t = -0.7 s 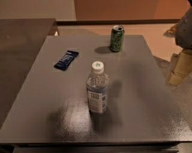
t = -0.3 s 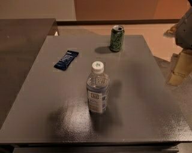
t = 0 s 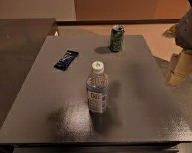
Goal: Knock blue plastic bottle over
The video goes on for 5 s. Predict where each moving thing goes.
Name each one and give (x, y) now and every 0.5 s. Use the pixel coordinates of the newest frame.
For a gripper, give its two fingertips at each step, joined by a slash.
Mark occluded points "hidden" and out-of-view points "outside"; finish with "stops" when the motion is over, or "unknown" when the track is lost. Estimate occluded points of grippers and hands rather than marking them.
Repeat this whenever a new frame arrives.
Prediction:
clear plastic bottle with blue and white label: (98, 90) (98, 90) (98, 90) (98, 90) (98, 90) (98, 90) (96, 88) (97, 83) (102, 74) (108, 68) (114, 72)
robot gripper: (168, 88)/(162, 35) (159, 99)/(152, 43) (142, 110)/(137, 53) (123, 118)/(120, 61) (109, 116)/(109, 64) (98, 111)/(101, 65) (92, 98)/(96, 73) (92, 92)/(96, 69) (97, 83)/(101, 63) (105, 78)/(108, 59) (112, 81)/(114, 62)

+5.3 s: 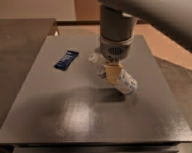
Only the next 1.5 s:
clear plastic bottle with blue and white label: (115, 76) (115, 79) (116, 81) (108, 75)
robot gripper: (112, 85)/(114, 66) (112, 87)/(113, 69) (112, 89)/(112, 72) (110, 97)/(108, 59)

